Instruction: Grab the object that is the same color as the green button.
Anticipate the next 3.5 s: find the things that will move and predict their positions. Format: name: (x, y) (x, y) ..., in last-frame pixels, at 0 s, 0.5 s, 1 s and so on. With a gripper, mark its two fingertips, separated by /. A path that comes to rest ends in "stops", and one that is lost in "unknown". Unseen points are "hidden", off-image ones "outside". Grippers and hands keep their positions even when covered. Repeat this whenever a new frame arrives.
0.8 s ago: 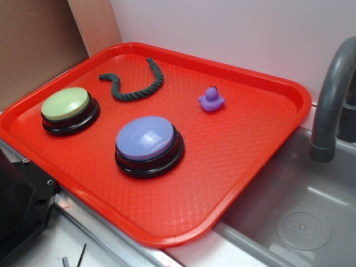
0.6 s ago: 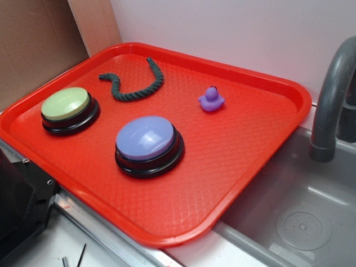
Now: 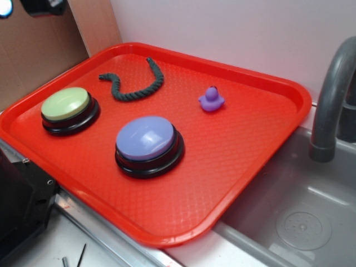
dark green rope: (136, 85) (136, 85) (136, 85) (136, 85) (136, 85) (137, 84) (140, 80) (143, 75)
robot's right gripper: (6, 15)/(50, 13) (54, 38)/(100, 26) (86, 57)/(127, 46) (102, 75)/(138, 66) (108, 89)/(139, 79) (116, 85)/(131, 80) (126, 82)/(136, 81) (138, 36)/(149, 36)

